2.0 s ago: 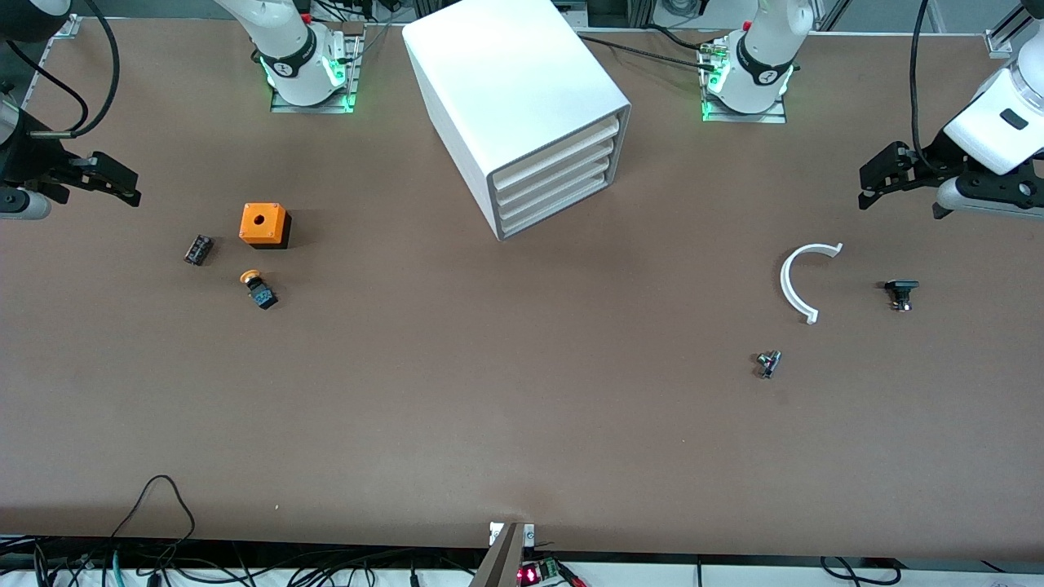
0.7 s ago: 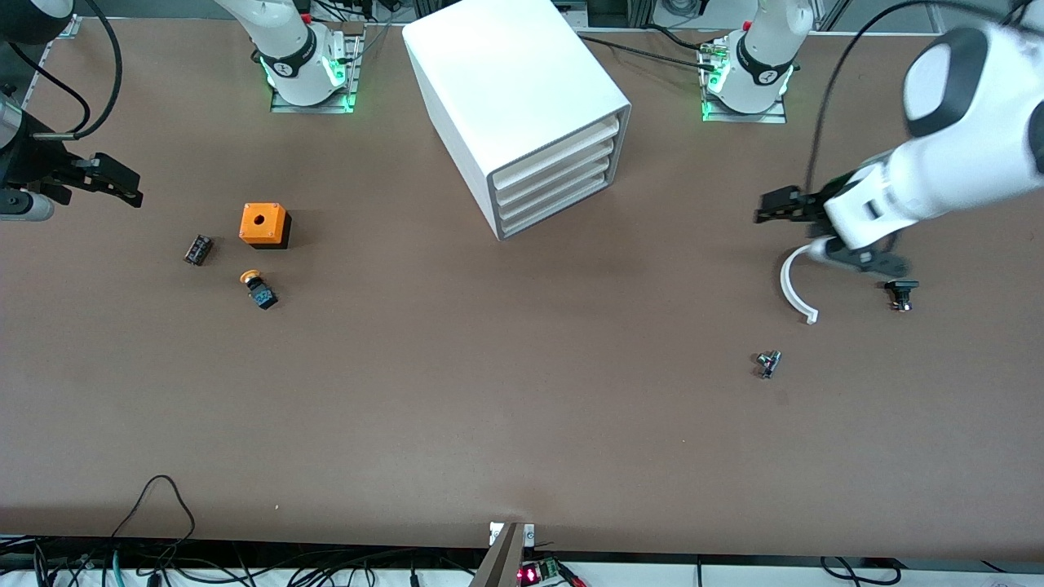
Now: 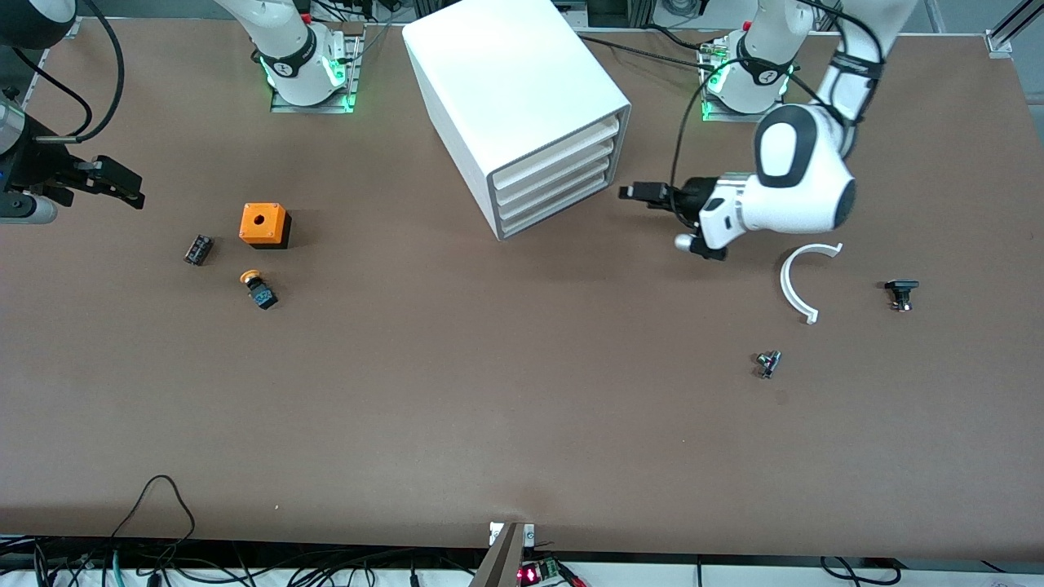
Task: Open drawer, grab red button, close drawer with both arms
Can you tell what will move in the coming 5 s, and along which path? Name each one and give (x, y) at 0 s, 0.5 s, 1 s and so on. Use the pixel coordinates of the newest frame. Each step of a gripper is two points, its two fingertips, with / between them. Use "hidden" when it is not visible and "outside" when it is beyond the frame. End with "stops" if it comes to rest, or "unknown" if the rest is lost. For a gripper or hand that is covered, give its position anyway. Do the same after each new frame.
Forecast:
white drawer: (528, 111) (528, 111) (528, 111) (540, 139) (571, 185) (584, 205) stops
red push button: hidden hidden hidden (548, 168) (577, 202) (591, 221) (594, 229) stops
robot's left gripper: (620, 193)/(646, 203) (579, 163)/(601, 173) (565, 158)/(578, 164) (570, 168)/(577, 171) (617, 226)/(622, 227) (655, 263)/(675, 264) (727, 284)/(759, 293) (847, 248)/(898, 271) (896, 189)/(961, 209) (896, 186)/(966, 196) (897, 187)/(967, 193)
robot's right gripper: (73, 200)/(138, 203) (73, 201)/(139, 204) (74, 201)/(139, 204) (74, 202)/(139, 205) (108, 210)/(169, 209) (211, 241)/(270, 229) (318, 264)/(374, 239) (453, 269)/(487, 223) (527, 260)/(536, 209) (573, 253)/(567, 206) (587, 248)/(578, 204)

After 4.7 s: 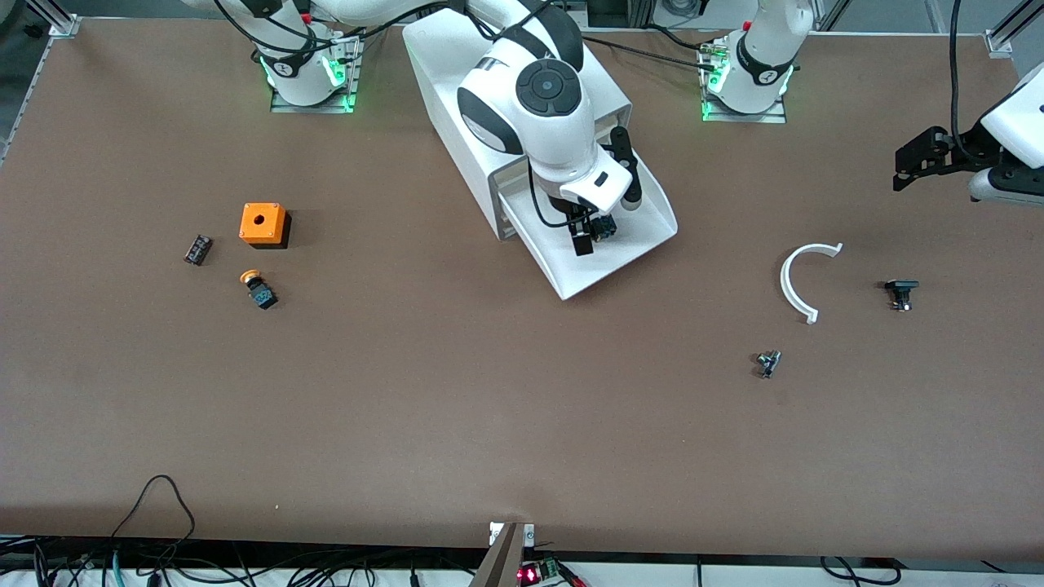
white drawer: (587, 212) (587, 212) (587, 212) (587, 212) (587, 212) (587, 212) (587, 212) (587, 212) (587, 212) (587, 212) (570, 189)
red push button: (594, 230) (594, 230) (594, 230) (593, 230) (584, 233) (574, 236) (543, 245) (433, 274) (336, 294) (325, 293) (324, 293)
robot's left gripper: (897, 185)/(968, 195) (897, 188)/(967, 192) (897, 188)/(967, 192) (898, 188)/(968, 192) (898, 188)/(968, 192) (900, 198)/(970, 202) (891, 215)/(960, 219) (792, 269)/(847, 258) (704, 303)/(745, 283) (634, 300)/(670, 280) (592, 264)/(630, 250)
robot's right gripper: (583, 249)/(575, 204) (589, 246)/(580, 203) (593, 246)/(586, 203) (598, 245)/(592, 211) (598, 239)/(594, 220) (604, 243)/(600, 223) (555, 271)/(558, 248) (423, 325)/(439, 305) (319, 314)/(339, 305) (308, 305)/(329, 302) (305, 300)/(328, 298)

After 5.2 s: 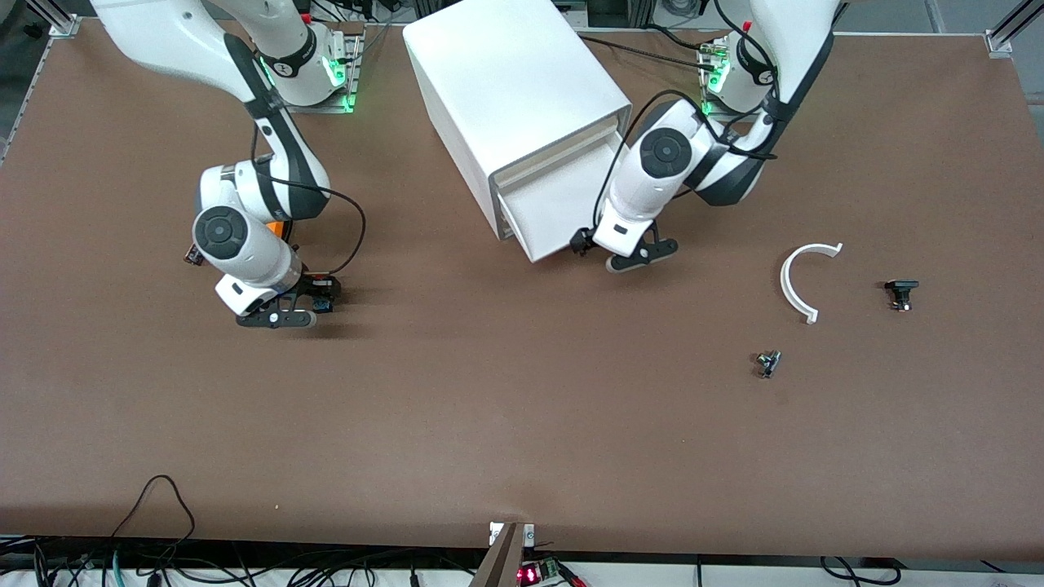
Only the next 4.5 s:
white drawer: (561, 176) (542, 140) (530, 115) stops
robot's left gripper: (582, 251)/(622, 239) (558, 218)/(598, 211) (547, 199)/(588, 195) (595, 251)/(639, 244) (702, 287)/(754, 277) (816, 235)/(879, 226) (838, 218)/(902, 209) (840, 207)/(903, 198) (842, 202)/(906, 193) (857, 202)/(922, 197)
robot's right gripper: (293, 297)/(328, 298) (227, 269)/(282, 273) (148, 237)/(215, 247) (60, 224)/(125, 233) (39, 183)/(108, 190) stops

